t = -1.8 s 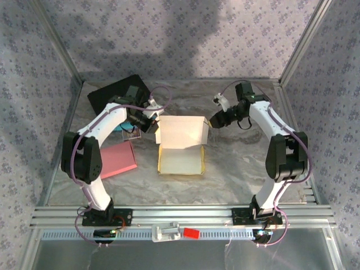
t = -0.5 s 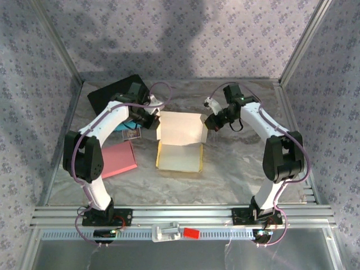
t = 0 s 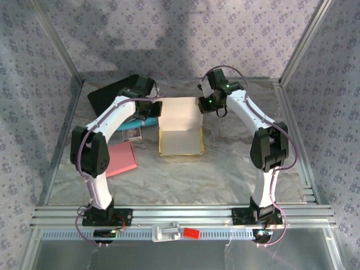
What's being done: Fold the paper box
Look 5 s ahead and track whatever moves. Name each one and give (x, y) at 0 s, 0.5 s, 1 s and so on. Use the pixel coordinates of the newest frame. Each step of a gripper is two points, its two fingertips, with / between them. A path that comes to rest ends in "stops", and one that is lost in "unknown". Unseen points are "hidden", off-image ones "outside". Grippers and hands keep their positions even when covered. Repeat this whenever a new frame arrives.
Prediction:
yellow paper box: (181, 127) (181, 115) (183, 112) (186, 109) (188, 110) (189, 115) (193, 118) (196, 119) (198, 119) stops
robot's left gripper: (158, 114)/(158, 114) (164, 101)/(164, 101) (168, 96)/(168, 96) (169, 102)/(169, 102) (171, 106)/(171, 106) (176, 109)/(176, 109) (178, 110)/(178, 110) (178, 112)/(178, 112) (179, 113)/(179, 113) (178, 114)/(178, 114) (173, 122)/(178, 122)
robot's right gripper: (201, 109)/(201, 109) (203, 101)/(203, 101) (205, 94)/(206, 95) (205, 99)/(205, 99) (204, 102)/(209, 104) (205, 107)/(212, 113) (205, 107)/(211, 117) (202, 102)/(205, 114) (203, 102)/(204, 112) (203, 107)/(204, 108) (205, 117)/(205, 117)

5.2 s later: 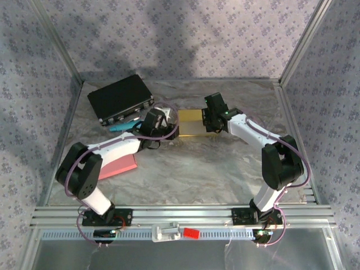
yellow paper box: (199, 123) (197, 123) (197, 123) (196, 123) (195, 124) (195, 124) (195, 124) (195, 125) (194, 125) (192, 128) (189, 135)
robot's left gripper: (173, 129)/(178, 129) (167, 120)/(172, 117) (174, 127)/(179, 124) (179, 128)/(181, 127) (175, 132)/(178, 130) (175, 129)/(178, 127) (174, 131)/(178, 129) (168, 129)/(174, 127) (171, 127)/(175, 125) (172, 126)/(175, 125) (163, 143)/(165, 143)
robot's right gripper: (205, 120)/(205, 120) (206, 128)/(206, 128) (205, 127)/(205, 127) (204, 128)/(204, 128) (205, 125)/(210, 133) (218, 119)/(225, 123) (211, 122)/(219, 124) (211, 125)/(216, 126) (209, 125)/(214, 126) (210, 126)/(210, 126) (202, 145)/(202, 145)

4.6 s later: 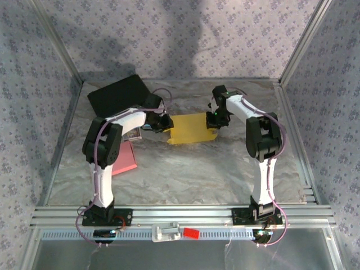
yellow paper box: (192, 128) (188, 137) (184, 146) (182, 147) (180, 145) (179, 143) (178, 142) (184, 141) (187, 142) (188, 146) (188, 147)
robot's left gripper: (171, 129)/(173, 128) (162, 145)/(163, 145) (163, 146)/(163, 146) (162, 146)/(162, 146) (159, 145)/(159, 145) (157, 145)/(157, 145) (152, 142)/(156, 141) (167, 138)/(172, 143) (173, 144)/(176, 155) (178, 144)/(180, 152) (179, 146)/(180, 152)
robot's right gripper: (208, 129)/(209, 129) (201, 148)/(201, 148) (197, 141)/(205, 143) (199, 136)/(208, 139) (194, 138)/(203, 143) (187, 139)/(195, 144) (185, 136)/(190, 142) (193, 132)/(196, 138) (196, 137)/(199, 144) (198, 141)/(201, 149) (205, 135)/(210, 149)

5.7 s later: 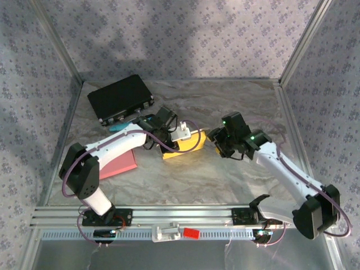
yellow paper box: (183, 144) (183, 144) (182, 144) (182, 143) (179, 144) (176, 144) stops
robot's left gripper: (175, 142)/(177, 148) (174, 142)/(176, 149) (174, 142)/(176, 149) (173, 141)/(175, 146) (169, 141)/(170, 147) (167, 143)/(168, 149) stops
robot's right gripper: (210, 138)/(216, 148) (202, 135)/(208, 145) (203, 138)/(207, 144) (211, 118)/(220, 122) (209, 127)/(215, 124) (200, 132)/(204, 128) (199, 131)/(201, 129) (199, 131)/(200, 129) (199, 130)/(199, 130) stops

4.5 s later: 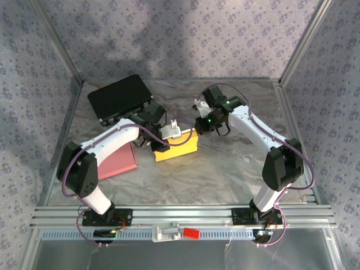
robot's left gripper: (166, 144)/(168, 148) (166, 143)/(167, 147) (165, 138)/(168, 145) (163, 133)/(169, 141) (146, 136)/(151, 138) (139, 145)/(148, 146) (144, 145)/(149, 145) (145, 145)/(149, 146) (143, 144)/(149, 144) (143, 142)/(146, 142) (145, 142)/(145, 142)

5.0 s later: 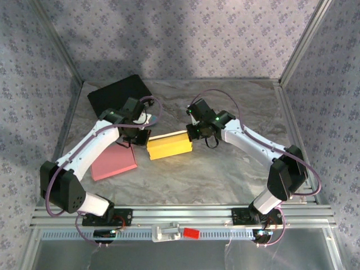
robot's left gripper: (145, 142)/(145, 142) (146, 142)/(146, 142) (147, 142)/(147, 142) (148, 142)/(148, 142) (148, 143)/(148, 143) (150, 145)/(150, 145) (150, 145)/(150, 145) (151, 145)/(151, 145) (152, 145)/(152, 145) (152, 145)/(152, 145) (148, 152)/(155, 152)
robot's right gripper: (192, 133)/(192, 133) (192, 132)/(192, 132) (192, 132)/(192, 132) (192, 132)/(192, 132) (192, 132)/(193, 132) (194, 133)/(194, 133) (187, 136)/(198, 137) (193, 134)/(202, 143) (193, 130)/(198, 141) stops

